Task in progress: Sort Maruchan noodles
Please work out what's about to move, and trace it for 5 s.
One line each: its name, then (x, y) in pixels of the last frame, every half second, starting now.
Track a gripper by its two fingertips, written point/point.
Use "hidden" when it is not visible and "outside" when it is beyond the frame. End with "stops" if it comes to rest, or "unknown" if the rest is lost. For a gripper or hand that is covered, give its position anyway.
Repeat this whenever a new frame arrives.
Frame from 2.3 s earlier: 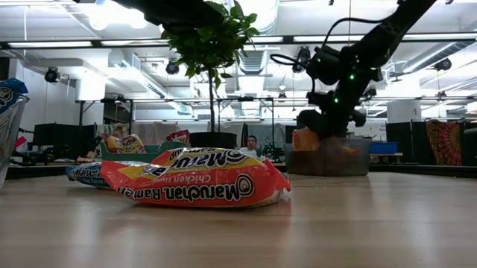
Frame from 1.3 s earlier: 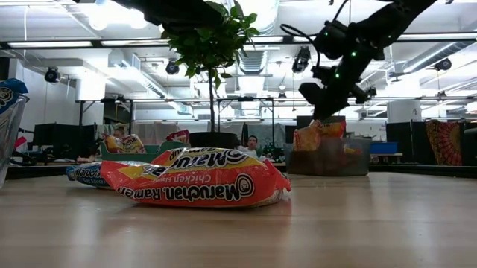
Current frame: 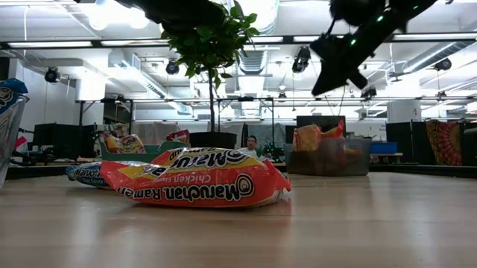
orange chicken ramen packet: (195, 178) (195, 178) (195, 178) (195, 178) (195, 178) (194, 178) (194, 178) (189, 178) stops
dark red ramen packet: hidden hidden hidden hidden hidden (344, 173) (344, 173) (337, 168) (333, 167) (334, 167) (336, 169)
robot's left gripper: (222, 18)/(221, 16) (223, 32)/(222, 29) (234, 36)/(234, 32) (236, 32)/(235, 28) (242, 18)/(242, 14) (262, 41)/(262, 37) (304, 96)/(305, 94) (305, 172)/(307, 173) (300, 178)/(302, 179) (302, 177)/(304, 177) (306, 173)/(307, 173)
robot's right gripper: (315, 91)/(315, 91) (334, 87)/(334, 87) (466, 91)/(466, 91) outside (375, 108)/(375, 108) (359, 77)/(359, 77) (381, 144)/(381, 144) (379, 144)/(381, 151) (349, 143)/(363, 162) (347, 137)/(362, 165) (331, 148)/(345, 183)

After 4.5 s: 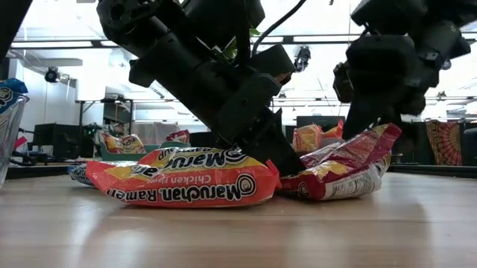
dark red ramen packet: (334, 167) (336, 169) (339, 171) (341, 171) (339, 167) (317, 78) (312, 18) (313, 6) (314, 12) stops
robot's left gripper: (302, 177)/(304, 177) (306, 173)/(307, 173) (307, 171)/(309, 171) (308, 169)/(310, 169) (300, 137)/(302, 136) (289, 14)/(290, 11) outside outside outside outside (288, 1)/outside
robot's right gripper: (347, 137)/(362, 165) (331, 148)/(345, 183) (317, 153)/(327, 185) (319, 164)/(323, 180) (318, 159)/(318, 162) (305, 78)/(305, 79) outside outside outside stops

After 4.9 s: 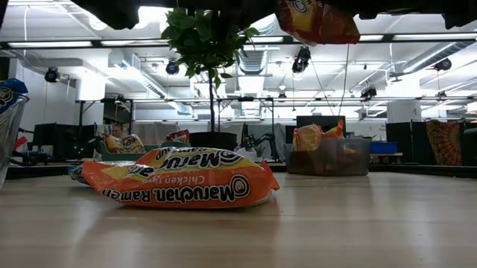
dark red ramen packet: (316, 15) (317, 15) (318, 15) (319, 15) (319, 14) (309, 27) (287, 58) (243, 127) (219, 168) stops
robot's left gripper: outside (290, 2)/outside (290, 5)/outside (293, 2)/outside (293, 1)/outside (291, 0)/outside (274, 6)/(278, 0) (248, 71)/(252, 68) (220, 106)/(227, 102) (210, 142)/(224, 144) (211, 142)/(225, 144)

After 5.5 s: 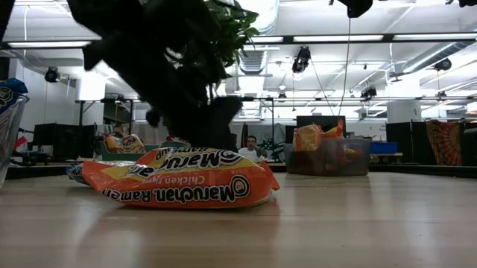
dark red ramen packet: (218, 171) (232, 171) (243, 171) (244, 171) (247, 171) (250, 170) (251, 166) (249, 146) (239, 153) (227, 172) (227, 172)
robot's left gripper: (217, 146)/(234, 150) (257, 147)/(276, 151) (246, 118)/(256, 122) (210, 118)/(220, 117) (209, 149)/(221, 144) (222, 162)/(234, 160) (226, 163)/(227, 163) (247, 120)/(247, 120) (237, 70)/(237, 70) (219, 77)/(220, 77) (217, 112)/(234, 109)

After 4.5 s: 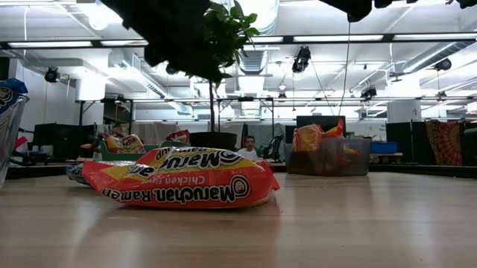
dark red ramen packet: (227, 172) (227, 172) (228, 172) (231, 164) (223, 124) (145, 83) (110, 87) (131, 99) (147, 119) (154, 135) (155, 139)
robot's left gripper: (219, 77)/(220, 77) (217, 112)/(234, 109) (227, 162)/(245, 175) (228, 170)/(235, 175) (231, 121)/(233, 122) (156, 78)/(159, 78) (121, 80)/(124, 79) (136, 79)/(138, 78) (151, 112)/(154, 111) (162, 131)/(165, 128) (160, 128)/(167, 124)

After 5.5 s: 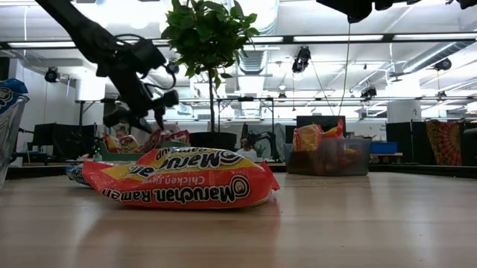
orange chicken ramen packet: (183, 179) (183, 179) (183, 179) (183, 179) (183, 179) (183, 179) (181, 179) (204, 177) (244, 173) (266, 172) (261, 172)
robot's left gripper: (155, 134)/(163, 131) (157, 125)/(164, 122) (177, 80)/(183, 75) (186, 63)/(189, 53) (202, 61)/(203, 49) (210, 107)/(207, 102) (194, 137)/(188, 137) (193, 165)/(189, 170) (262, 108)/(262, 111) (231, 153)/(231, 158) (220, 171)/(221, 176)
robot's right gripper: outside outside/(317, 2) (324, 5)/(315, 26) (318, 1)/(306, 45) (407, 92)/(390, 116) outside/(467, 108) outside/(438, 77) (470, 56)/(438, 102) (383, 108)/(387, 136) (325, 136)/(336, 151) (309, 139)/(323, 155)

